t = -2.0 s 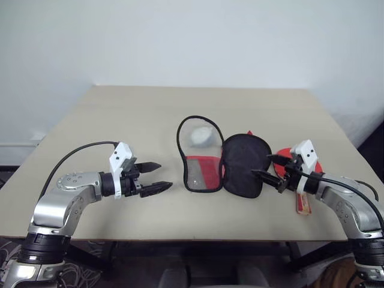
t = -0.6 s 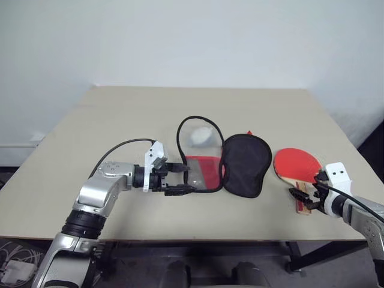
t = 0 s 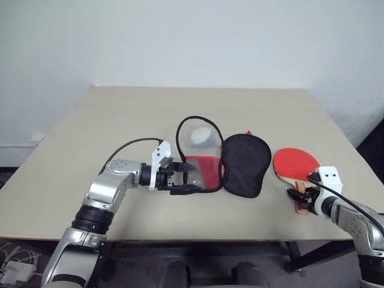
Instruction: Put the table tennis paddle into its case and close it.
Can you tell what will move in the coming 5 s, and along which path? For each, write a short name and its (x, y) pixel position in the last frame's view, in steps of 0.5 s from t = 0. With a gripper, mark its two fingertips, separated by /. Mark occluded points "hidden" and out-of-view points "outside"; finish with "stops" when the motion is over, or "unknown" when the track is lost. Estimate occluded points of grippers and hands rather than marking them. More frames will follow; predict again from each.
red table tennis paddle: (298, 173) (296, 163) (277, 157) (257, 152) (249, 150) (241, 147) (233, 146) (232, 144) (233, 147) stops
red and black paddle case: (223, 158) (213, 157) (213, 157) (212, 157) (209, 157) (205, 157) (200, 158) stops
blue and white plush keychain: (202, 137) (199, 137) (199, 137) (199, 137) (195, 137) (192, 137) stops
right gripper: (287, 190)/(305, 188) (296, 180)/(306, 178) (275, 169)/(284, 168) (253, 158)/(262, 158) (246, 157)/(254, 156) (238, 155)/(246, 155) (232, 155)/(239, 154) (231, 154)/(239, 154) (233, 156)/(240, 156) stops

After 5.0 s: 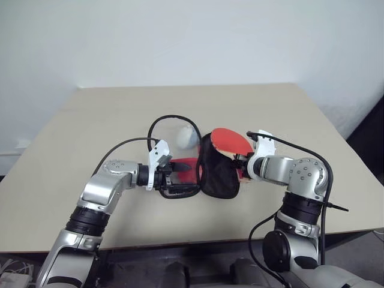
red table tennis paddle: (234, 148) (229, 152) (227, 157) (228, 157) (227, 157) (229, 157) (227, 159) (222, 160) stops
left gripper: (191, 167)/(197, 187) (191, 167)/(197, 187) (191, 167)/(197, 187) (185, 162)/(192, 183) (168, 148)/(178, 167) (149, 148)/(162, 166) (156, 154)/(168, 172) (166, 158)/(176, 177) (167, 158)/(178, 177) (167, 162)/(180, 180) (166, 169)/(182, 185)
right gripper: (233, 157)/(241, 156) (229, 161)/(236, 160) (227, 166)/(236, 162) (228, 164)/(246, 158) (247, 165)/(264, 156) (241, 177)/(257, 168) (231, 181)/(246, 170) (221, 185)/(235, 172) (217, 185)/(232, 172) (220, 187)/(235, 174) (227, 190)/(244, 179)

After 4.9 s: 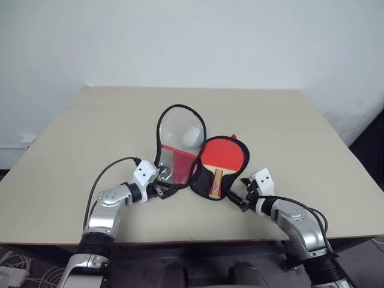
left gripper: (167, 169)/(182, 185) (163, 171)/(181, 184) (154, 177)/(177, 186) (139, 187)/(166, 190) (145, 182)/(169, 188) (152, 169)/(174, 177) (156, 155)/(176, 166) (160, 141)/(178, 155) (160, 141)/(176, 156) (160, 145)/(175, 159) (160, 154)/(175, 169)
right gripper: (225, 191)/(241, 179) (237, 189)/(257, 181) (250, 189)/(274, 183) (267, 188)/(293, 185) (262, 184)/(287, 182) (254, 173)/(277, 171) (247, 161)/(267, 159) (239, 149)/(257, 146) (222, 157)/(237, 154) (224, 172)/(239, 168) (228, 177)/(243, 173)

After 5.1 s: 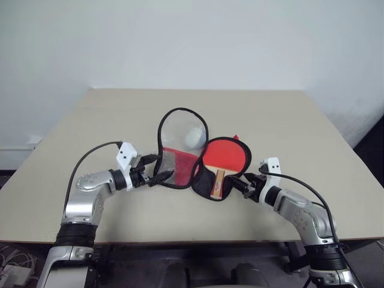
red table tennis paddle: (224, 162) (224, 162) (224, 162) (224, 162) (224, 162) (224, 162) (243, 167) (250, 172) (257, 175) (258, 173) (259, 172)
red and black paddle case: (202, 157) (202, 157) (202, 157) (202, 157) (202, 157) (203, 157) (218, 167) (226, 173) (233, 178) (235, 178) (244, 177)
blue and white plush keychain: (196, 139) (196, 139) (196, 139) (196, 139) (196, 139) (196, 139) (199, 140) (204, 145) (209, 148) stops
left gripper: (160, 156)/(175, 171) (169, 166)/(181, 182) (174, 171)/(187, 188) (174, 170)/(187, 187) (174, 170)/(187, 187) (174, 170)/(187, 187) (174, 172)/(187, 188) (173, 171)/(186, 187) (172, 170)/(185, 187) (184, 169)/(196, 187) (209, 161)/(218, 183)
right gripper: (229, 178)/(244, 174) (220, 179)/(235, 175) (229, 178)/(247, 175) (222, 179)/(239, 175) (226, 180)/(235, 178) (233, 182)/(236, 179) (258, 187)/(262, 184) (268, 191)/(272, 189) (278, 193)/(281, 190) (282, 173)/(291, 170) (283, 150)/(297, 150)

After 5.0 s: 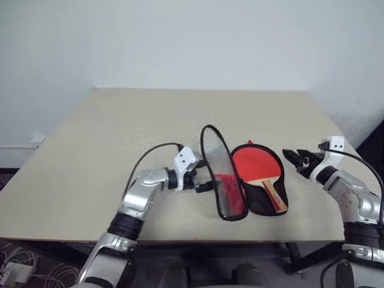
red table tennis paddle: (259, 172) (259, 171) (259, 171) (259, 170) (259, 170) (259, 170) (259, 170) (259, 175) (259, 195) stops
red and black paddle case: (244, 177) (251, 177) (258, 177) (262, 176) (261, 176) (263, 176) (262, 176) (262, 182) (261, 204) (261, 208) (261, 208)
blue and white plush keychain: (211, 148) (212, 148) (213, 148) (213, 148) (213, 148) (213, 148) (213, 148) (214, 151) (216, 163) stops
left gripper: (209, 161)/(218, 183) (217, 166)/(228, 184) (226, 171)/(238, 185) (247, 178)/(259, 182) (253, 180)/(263, 185) (248, 180)/(257, 185) (246, 182)/(251, 186) (244, 189)/(248, 192) (243, 213)/(247, 217) (245, 208)/(251, 215) (237, 180)/(246, 193)
right gripper: (283, 150)/(297, 150) (277, 152)/(291, 151) (271, 153)/(285, 153) (269, 155)/(284, 155) (271, 156)/(286, 156) (272, 156)/(286, 156) (273, 155)/(288, 156) (275, 154)/(290, 155) (274, 154)/(289, 154) (271, 151)/(286, 150) (265, 145)/(279, 144)

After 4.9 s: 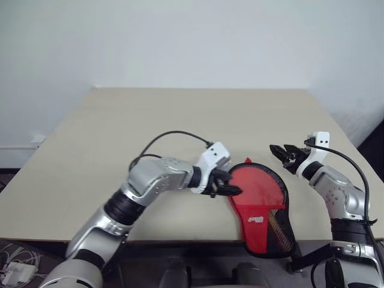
blue and white plush keychain: (214, 165) (214, 165) (214, 165) (214, 164) (215, 163) (221, 147) (252, 136) (278, 150) (298, 162) (313, 179) (320, 199)
left gripper: (233, 176)/(242, 191) (252, 192)/(259, 201) (268, 205)/(272, 209) stops
right gripper: (269, 145)/(284, 145) (249, 145)/(261, 143) (223, 149)/(234, 145) (218, 155)/(227, 150) (215, 160)/(223, 155) (221, 143)/(227, 141) (253, 136)/(256, 132) (281, 150)/(283, 146) (301, 163)/(303, 159) (316, 179)/(318, 176) (324, 199)/(326, 197)

